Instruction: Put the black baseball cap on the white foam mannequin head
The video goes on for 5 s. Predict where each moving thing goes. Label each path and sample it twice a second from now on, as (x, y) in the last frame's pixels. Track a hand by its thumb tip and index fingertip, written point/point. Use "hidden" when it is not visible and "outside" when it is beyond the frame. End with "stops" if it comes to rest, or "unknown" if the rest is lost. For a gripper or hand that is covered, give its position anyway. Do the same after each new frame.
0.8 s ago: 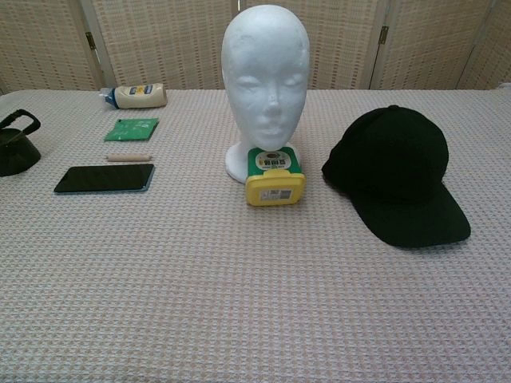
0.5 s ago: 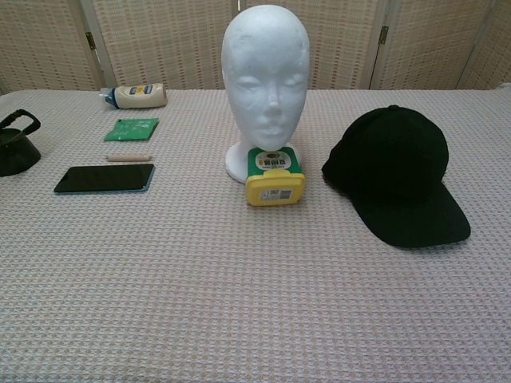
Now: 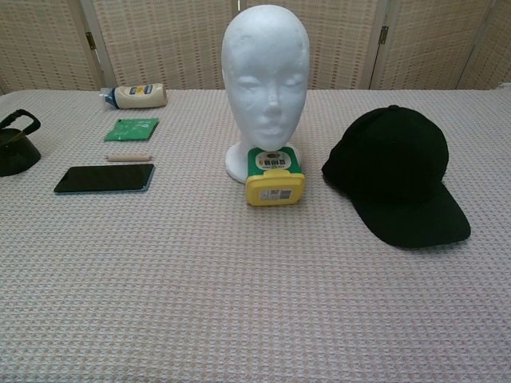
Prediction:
black baseball cap: (397, 176) (397, 176) (397, 176) (397, 176) (397, 176) (394, 171) (386, 161) (385, 127) (413, 66) (380, 0) hidden
five-fingered robot hand: outside (509, 254)/(497, 188) (500, 266)/(455, 211) (469, 256)/(432, 202) (448, 250)/(413, 202) (429, 237)/(401, 199) (418, 216)/(400, 190) (424, 168)/(416, 152) (465, 86)/(460, 67) (443, 0)/(435, 0) outside

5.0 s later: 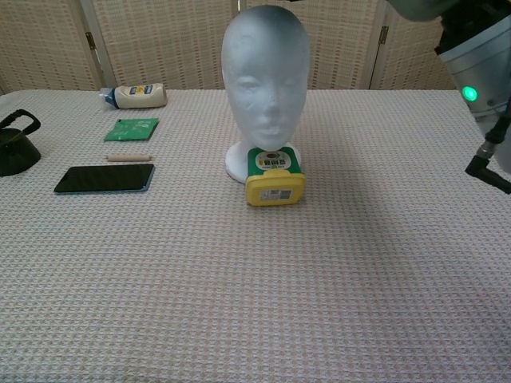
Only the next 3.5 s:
black baseball cap: hidden (248, 0) (244, 30) (264, 43) (265, 57) (266, 65) stops
five-fingered robot hand: outside (259, 16)/(244, 0) (249, 66)/(232, 48) (271, 82)/(257, 61) (306, 106)/(272, 49) (393, 137)/(350, 44) (492, 163)/(453, 45) outside

